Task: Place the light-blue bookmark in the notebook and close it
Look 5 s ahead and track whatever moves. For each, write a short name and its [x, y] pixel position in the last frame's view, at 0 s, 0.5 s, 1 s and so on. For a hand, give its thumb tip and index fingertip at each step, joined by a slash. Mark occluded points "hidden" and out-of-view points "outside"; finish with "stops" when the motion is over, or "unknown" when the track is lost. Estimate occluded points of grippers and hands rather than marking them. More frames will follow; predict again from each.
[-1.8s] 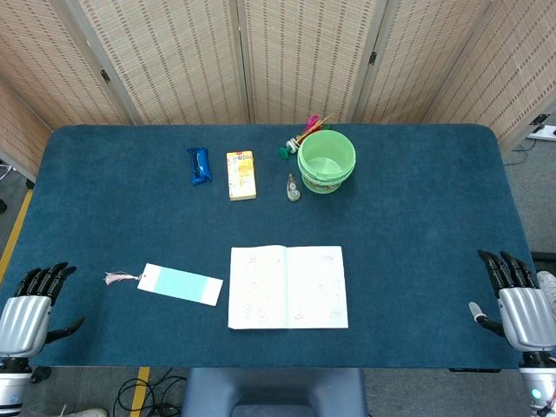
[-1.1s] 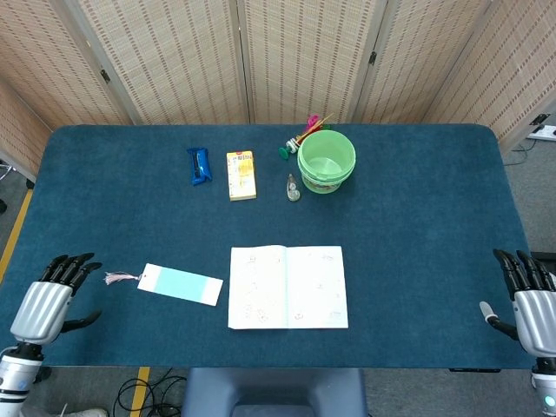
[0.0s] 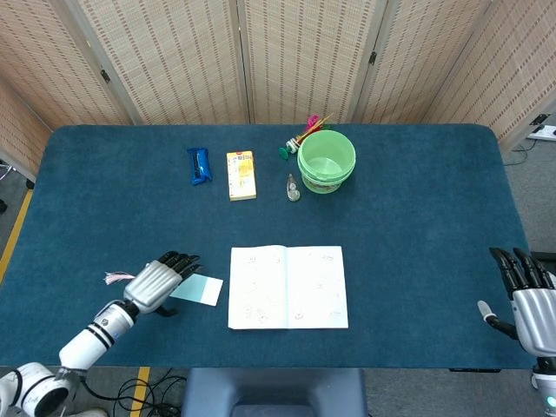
light-blue bookmark with pink tassel: [178, 284] [178, 284] [178, 284] [178, 284] [178, 283] [179, 282] [198, 283] [221, 285] [256, 283] [267, 252] [278, 257]
left robot hand: [177, 312]/[203, 266] [182, 308]/[204, 268] [184, 305]/[203, 270] [185, 303]/[202, 271] [186, 300]/[202, 270] [188, 299]/[202, 269] [202, 300]/[221, 273] [221, 302]/[244, 278] [255, 301]/[281, 279] [270, 270]/[293, 245] [280, 275]/[304, 252]
right robot hand: [480, 301]/[490, 248] [483, 301]/[496, 248] [486, 302]/[499, 249] [488, 303]/[502, 250] [490, 304]/[504, 251] [491, 304]/[506, 251] [493, 304]/[509, 251] [496, 304]/[513, 251] [500, 306]/[519, 252] [503, 305]/[521, 251] [505, 304]/[524, 251]

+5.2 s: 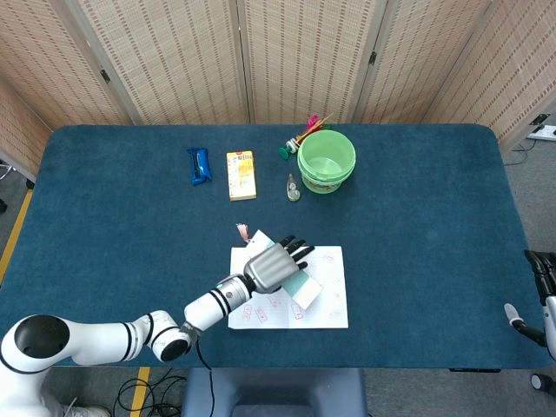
light-blue bookmark with pink tassel: [282, 268] [294, 292] [295, 290] [295, 290] [295, 290] [295, 290] [295, 290] [295, 290] [295, 290] [295, 290] [300, 288]
left robot hand: [282, 287]/[308, 265] [295, 308]/[319, 290] [292, 298]/[319, 274] [252, 266]/[274, 222] [186, 250]/[196, 202] [142, 262]/[144, 212] [118, 280]/[118, 228] [109, 287]/[106, 235] [104, 289]/[101, 237] stops
right robot hand: [506, 304]/[525, 251] [508, 305]/[527, 251] [506, 305]/[524, 252] [484, 300]/[491, 247] [420, 304]/[400, 264] [372, 315]/[342, 283] [319, 311]/[289, 285] [292, 301]/[259, 279] [280, 294]/[246, 272] [275, 293]/[242, 270] [291, 281]/[260, 256]

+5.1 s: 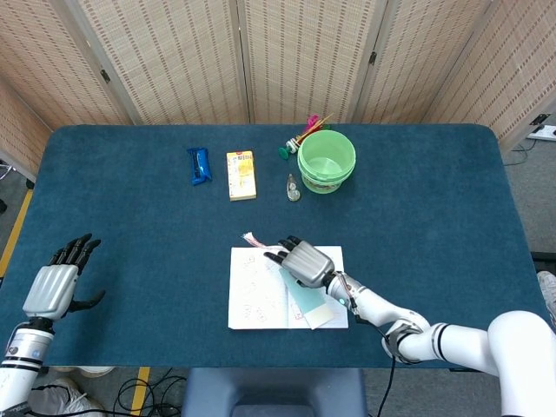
right robot hand: [295, 279]/[264, 254] [304, 280]/[274, 253] [330, 305]/[291, 267] [320, 314]/[281, 277] [307, 316]/[267, 281] [307, 311]/[269, 275] [310, 304]/[275, 270] [311, 303]/[278, 273] [314, 305]/[280, 276] [318, 306]/[285, 276] [318, 306]/[285, 275]

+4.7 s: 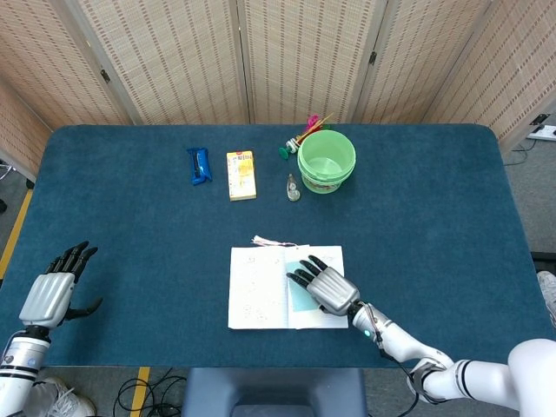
left robot hand: [103, 298]/[97, 248] [101, 299]/[96, 248] [102, 299]/[98, 248] [103, 300]/[99, 249] [102, 300]/[97, 249] [104, 298]/[101, 248] [121, 299]/[127, 251] [156, 312]/[175, 272] [191, 328]/[220, 295] [220, 329]/[251, 301] [238, 327]/[269, 301]
right robot hand: [320, 305]/[287, 275] [316, 307]/[283, 275] [323, 315]/[288, 279] [325, 321]/[289, 283] [321, 323]/[284, 285] [328, 317]/[292, 278] [375, 302]/[350, 258] [444, 300]/[437, 249] [461, 304]/[461, 252] [463, 303]/[464, 250] [469, 301]/[474, 248]

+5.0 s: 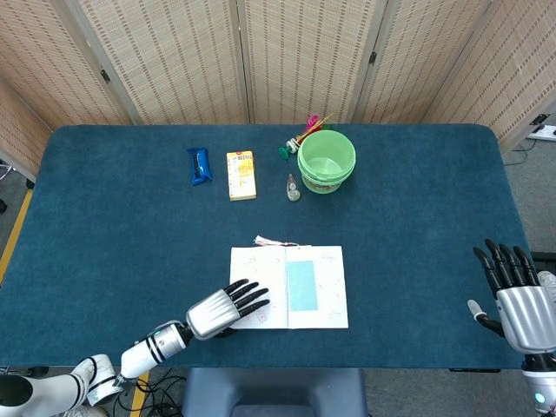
light-blue bookmark with pink tassel: [301, 285] [301, 285] [306, 281] [312, 276] [309, 275] [287, 281] [292, 287] stops
white and yellow notebook: [288, 288] [288, 288] [294, 283] [299, 277] [298, 275] [276, 280] [292, 286] [304, 290] stops
left robot hand: [238, 327]/[269, 301] [244, 323]/[274, 300] [251, 320]/[270, 299] [258, 312]/[271, 300] [261, 305]/[266, 296] [236, 305]/[241, 297] [258, 318]/[271, 312] [280, 326]/[304, 316] [275, 312]/[304, 288] [199, 277]/[211, 235] [116, 286]/[108, 241]

